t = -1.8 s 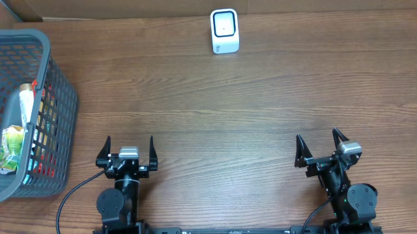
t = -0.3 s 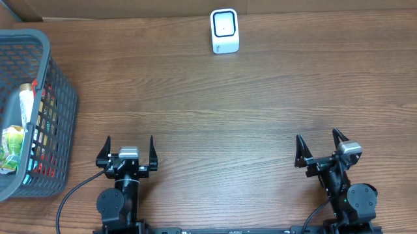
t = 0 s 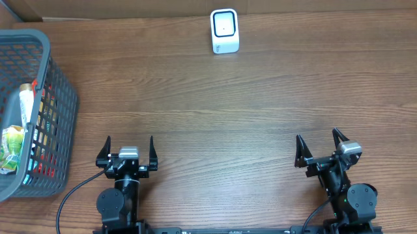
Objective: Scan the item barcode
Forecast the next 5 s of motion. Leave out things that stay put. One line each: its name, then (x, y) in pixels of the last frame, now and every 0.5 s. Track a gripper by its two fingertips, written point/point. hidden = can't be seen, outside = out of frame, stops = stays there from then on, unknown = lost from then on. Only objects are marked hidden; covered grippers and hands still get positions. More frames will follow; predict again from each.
left gripper: (109, 136)/(152, 136) (109, 136)/(152, 136) (109, 136)/(152, 136) (111, 137)/(152, 135) (111, 136)/(152, 133) (113, 129)/(151, 126) (128, 108)/(143, 99) (104, 60)/(121, 68) (64, 44)/(81, 55) (24, 60)/(41, 70) (1, 75)/(22, 83)

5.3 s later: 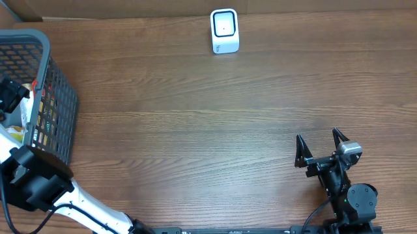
spaghetti pack with orange ends: (43, 129) (43, 129) (43, 129) (43, 129) (42, 128) (41, 126) (39, 125) (29, 113) (2, 88) (88, 76) (167, 81)
teal packet: hidden hidden hidden (29, 166) (30, 166) (30, 166) (31, 166) (37, 165) (40, 164) stops
left gripper: (3, 81)/(29, 90) (3, 83)/(28, 91) (10, 99)/(35, 100) (20, 114)/(40, 110) (25, 118)/(44, 113) (26, 117)/(44, 112) (27, 116)/(44, 110) (26, 116)/(43, 109) outside (81, 72)/(98, 68) (159, 82)/(180, 78)

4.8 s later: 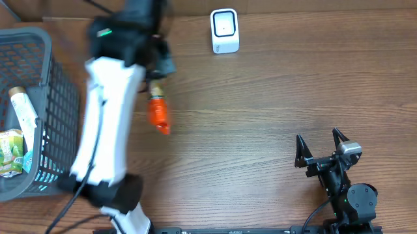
spaghetti pack with orange ends: (151, 75) (192, 90) (208, 101) stops
left gripper: (142, 75)/(163, 72) (184, 92)/(205, 87) (199, 99)/(225, 98) (170, 66)/(194, 66) (140, 33)/(162, 34) (93, 52)/(113, 52) (47, 72)/(65, 70) (0, 92)/(17, 88) (10, 103)/(29, 97) (18, 112)/(37, 104) (20, 113)/(36, 107)

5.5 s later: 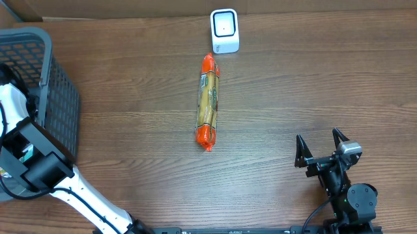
white tube with gold cap: hidden hidden hidden (32, 82) (107, 93) (182, 104) (187, 107) stops
left gripper: (21, 113)/(34, 109) (22, 111)/(35, 107) (12, 98)/(24, 94) (28, 87)/(46, 81) (101, 97)/(118, 93) (175, 108)/(190, 104) (172, 110)/(197, 105) (127, 77)/(147, 74) (48, 108)/(64, 103) (0, 125)/(19, 120) (18, 152)/(33, 138)

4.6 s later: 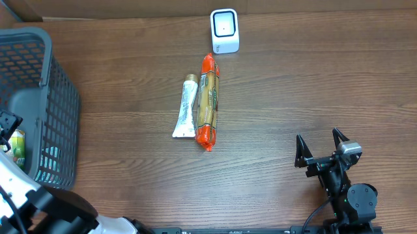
teal packet: (48, 165) (48, 165) (48, 165) (43, 164) (12, 126) (39, 78) (111, 74) (155, 111) (164, 129) stops
left gripper: (0, 125)/(22, 120) (23, 159)/(36, 143) (31, 166)/(43, 155) (30, 162)/(40, 155) (5, 125)/(15, 119) (35, 81)/(44, 76) (106, 81)/(121, 77) (150, 116)/(163, 110) (154, 130)/(167, 124) (127, 68)/(142, 68) (36, 85)/(51, 85)

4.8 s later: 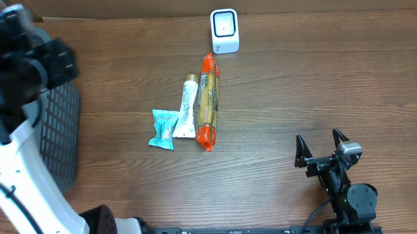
green and yellow pouch: hidden (11, 153) (11, 153) hidden hidden hidden hidden hidden hidden (1, 112) (76, 44)
left gripper: (60, 65)/(77, 68) (0, 116)/(11, 110) (0, 127)/(16, 121) (2, 139)/(24, 131) (3, 148)/(31, 140) (3, 150)/(31, 142) (3, 150)/(31, 141) (5, 148)/(30, 139) outside outside (62, 51)/(78, 47)

